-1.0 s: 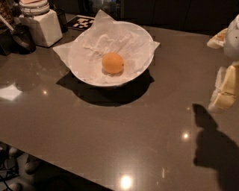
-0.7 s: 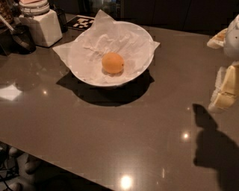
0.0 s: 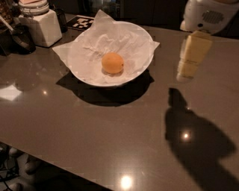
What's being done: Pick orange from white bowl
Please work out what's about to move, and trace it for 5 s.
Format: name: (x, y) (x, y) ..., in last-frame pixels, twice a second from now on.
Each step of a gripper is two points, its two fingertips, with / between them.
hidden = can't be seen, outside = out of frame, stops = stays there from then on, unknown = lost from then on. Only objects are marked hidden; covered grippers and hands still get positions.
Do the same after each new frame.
robot gripper: (182, 79)/(182, 29) (169, 71)/(171, 25) (156, 63)/(160, 22) (144, 55)/(150, 19) (135, 51)/(142, 16) (118, 48)/(126, 18) (109, 48)/(117, 21) (106, 51)/(115, 25) (105, 56)/(114, 30) (104, 60)/(114, 34) (106, 64)/(116, 39)

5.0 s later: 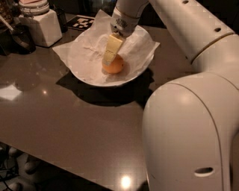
orange: (113, 63) (113, 63) (113, 63) (112, 64) (111, 65) (112, 61) (113, 57) (115, 51) (117, 47) (122, 46) (129, 43)
robot gripper: (106, 64)/(116, 39) (106, 67)/(116, 42) (105, 72)/(115, 47) (107, 71)/(113, 54) (108, 70)/(113, 57) (109, 66)/(114, 54) (111, 62)/(115, 50) (114, 56)/(117, 44) (116, 53)/(119, 41) (121, 52)/(124, 39) (128, 50)/(131, 35)

